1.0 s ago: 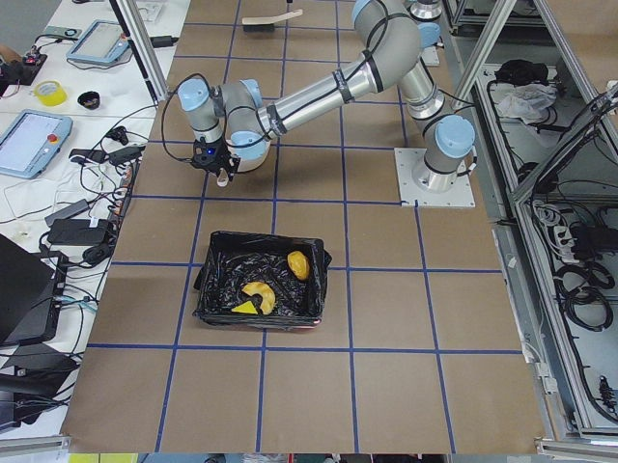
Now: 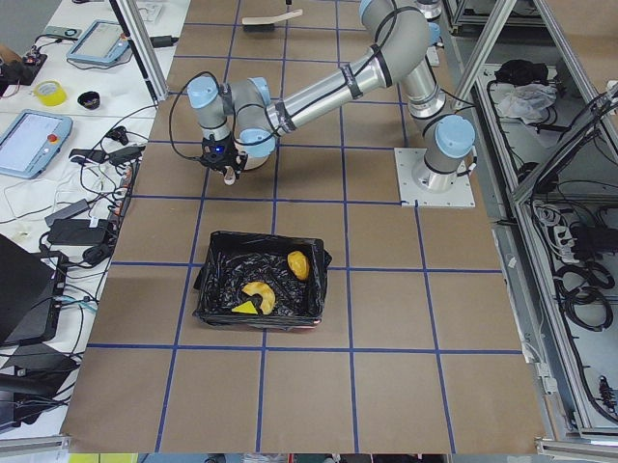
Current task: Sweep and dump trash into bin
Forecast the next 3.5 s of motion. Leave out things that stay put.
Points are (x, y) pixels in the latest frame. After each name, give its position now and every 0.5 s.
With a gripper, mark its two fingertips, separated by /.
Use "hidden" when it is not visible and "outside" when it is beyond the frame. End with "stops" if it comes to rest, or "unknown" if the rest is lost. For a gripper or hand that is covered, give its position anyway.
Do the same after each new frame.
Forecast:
robot's left gripper: (237, 178)/(228, 179) (238, 179)/(227, 179) (236, 175)/(220, 176) (227, 166)/(198, 163) (221, 139)/(197, 126) (227, 101)/(212, 83) (245, 80)/(241, 61) (258, 73)/(259, 55)

